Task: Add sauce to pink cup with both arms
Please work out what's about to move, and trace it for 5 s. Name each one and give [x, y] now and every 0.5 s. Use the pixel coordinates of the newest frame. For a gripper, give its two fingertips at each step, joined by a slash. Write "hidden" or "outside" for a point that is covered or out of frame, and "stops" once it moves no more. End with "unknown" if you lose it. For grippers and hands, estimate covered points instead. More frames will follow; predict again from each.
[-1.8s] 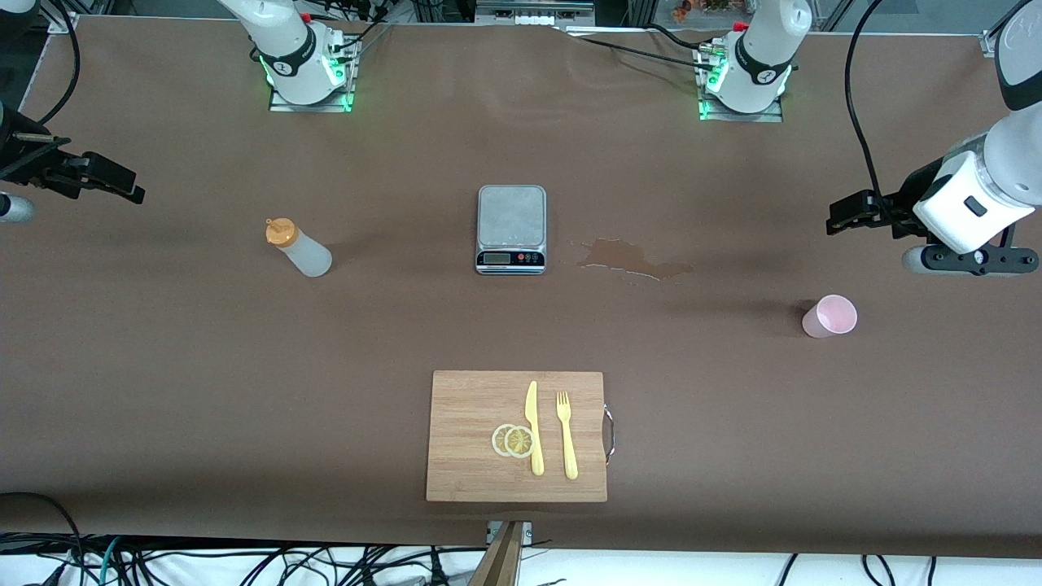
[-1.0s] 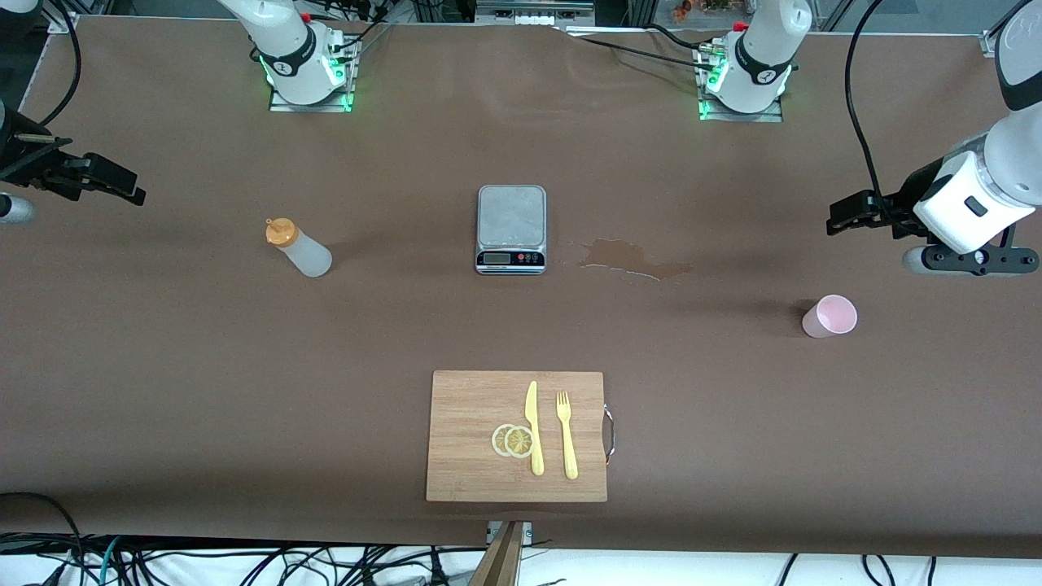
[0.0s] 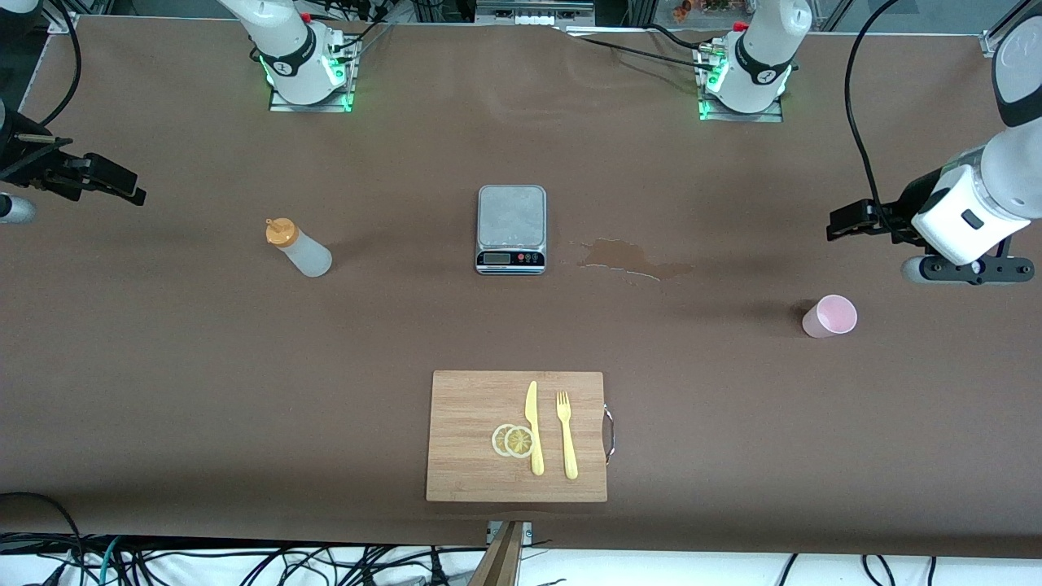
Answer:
pink cup: [829, 317] [829, 317] [829, 317] [829, 317] [829, 317] [829, 317] [829, 317] [830, 314] [792, 314] [698, 295] [600, 258]
robot's left gripper: [831, 234]/[891, 236] [864, 249]/[921, 250] [882, 296]/[933, 298] [859, 321]/[907, 325] [846, 317]/[890, 323] [840, 315]/[882, 321] [841, 315]/[867, 318] [852, 317]/[854, 317] [819, 315]/[820, 315] [703, 302]/[705, 302] [614, 262]/[615, 262]

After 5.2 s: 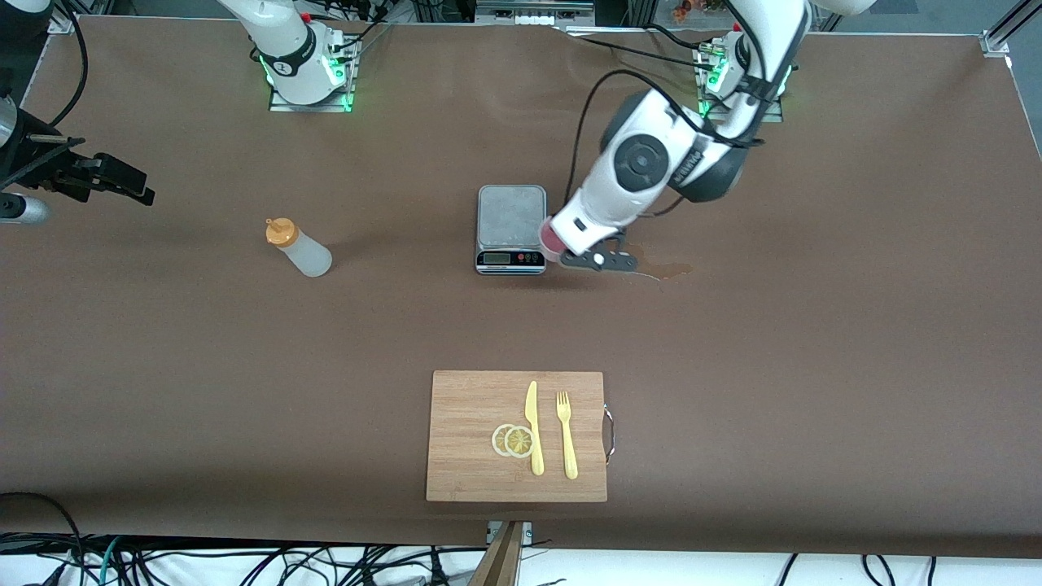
pink cup: [557, 239] [516, 214] stops
robot's left gripper: [574, 237]/[576, 237] [530, 211]/[532, 211] [529, 213]/[530, 213] [523, 212]/[536, 213] [511, 209]/[552, 210] [550, 217]/[600, 216] [690, 259]/[745, 258] [849, 262]/[908, 263] [855, 247]/[915, 249] [842, 245]/[900, 246] [839, 245]/[897, 246]
robot's right gripper: [89, 196]/[148, 200] [89, 196]/[148, 200] [89, 196]/[148, 200] [89, 196]/[148, 200] [90, 196]/[149, 200] [98, 195]/[158, 198] [115, 176]/[174, 174] [113, 181]/[163, 156] [129, 192]/[151, 149] [162, 205]/[170, 158] [221, 238]/[223, 194]

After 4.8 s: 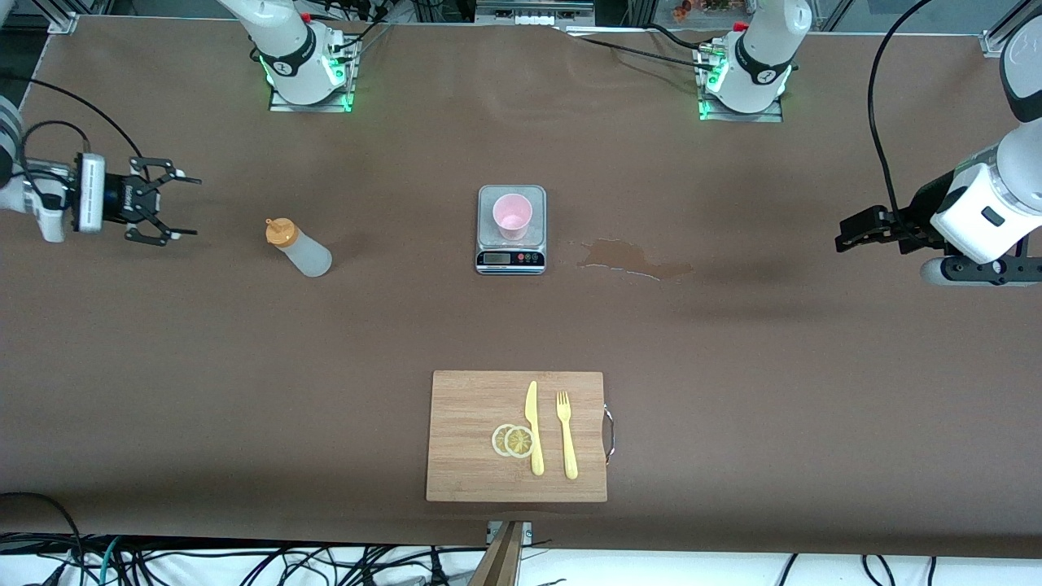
sauce bottle with orange cap: [301, 249] [301, 249] [301, 249] [301, 249] [306, 250] [327, 249] [357, 242] [388, 234] [412, 214] [428, 201] [434, 195]
robot's right gripper: [197, 230]/[201, 184] [240, 249]/[243, 207] [283, 269]/[284, 228] [303, 268]/[302, 228] [314, 250]/[311, 228] [326, 264]/[324, 244] [365, 255]/[364, 235] [390, 246]/[390, 229] [417, 223]/[419, 208] [431, 215]/[434, 201] [432, 206]/[433, 192]

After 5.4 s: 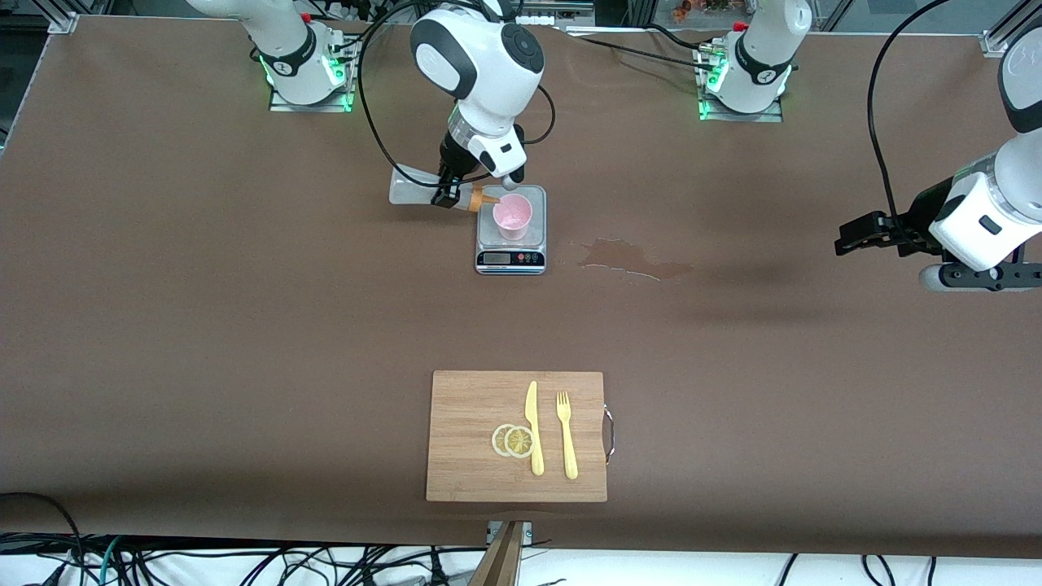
sauce bottle with orange cap: [436, 192] [438, 187] [440, 174] [444, 180] [411, 200] [369, 211] [326, 222] [294, 232] [300, 239] [305, 245] [307, 246]
robot's right gripper: [435, 205]/[437, 192] [439, 201]/[442, 188] [441, 187]/[444, 174] [452, 192]/[455, 177] [417, 213]/[419, 196] [365, 227]/[365, 209] [317, 232]/[315, 214] [306, 236]/[303, 220] [319, 243]/[316, 228] [316, 250]/[314, 235] [316, 257]/[312, 228]

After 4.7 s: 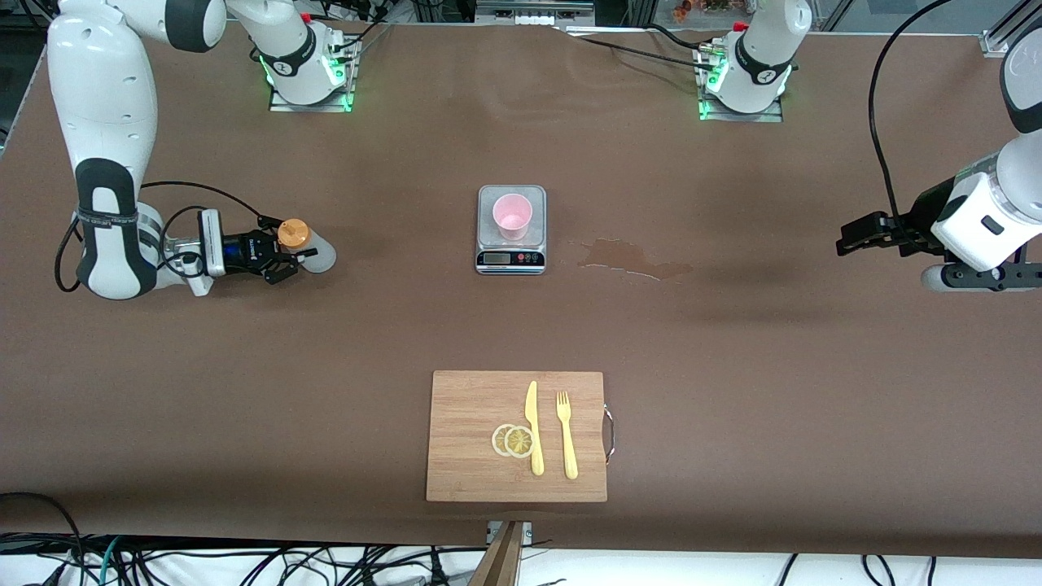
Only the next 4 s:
robot's right gripper: [317, 250]/[315, 235] [309, 265]/[303, 224] [251, 270]/[246, 226] [202, 270]/[193, 222] [170, 258]/[163, 210] [147, 237]/[161, 196] [125, 220]/[169, 194] [127, 197]/[184, 194] [91, 193]/[149, 193]

